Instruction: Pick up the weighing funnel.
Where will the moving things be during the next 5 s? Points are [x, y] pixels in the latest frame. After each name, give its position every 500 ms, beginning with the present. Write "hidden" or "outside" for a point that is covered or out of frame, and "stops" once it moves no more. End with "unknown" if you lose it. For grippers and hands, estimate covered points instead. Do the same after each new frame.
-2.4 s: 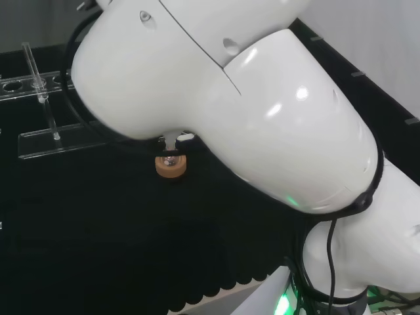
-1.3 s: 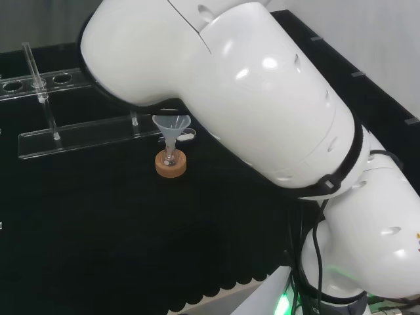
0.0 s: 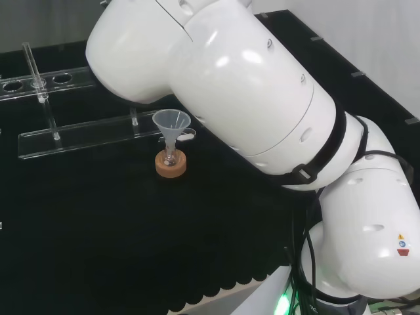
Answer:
robot's hand: [208, 112] [203, 117] [194, 123] [190, 124] [189, 125] [188, 126] [186, 128] [187, 130] stops

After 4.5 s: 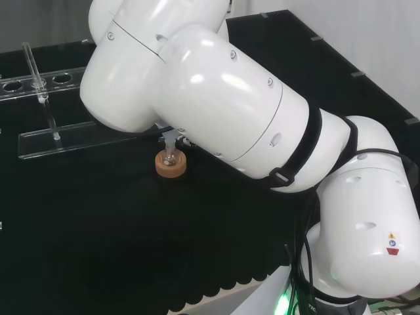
translucent plastic funnel: [171, 131] [171, 131] [171, 129] [171, 127] [171, 125] [169, 118] hidden hidden hidden hidden hidden
robot's hand: [185, 131] [185, 132] [187, 133] [186, 133] [184, 132] [185, 134] [187, 134] [189, 124] [193, 117] [202, 104] [214, 92]

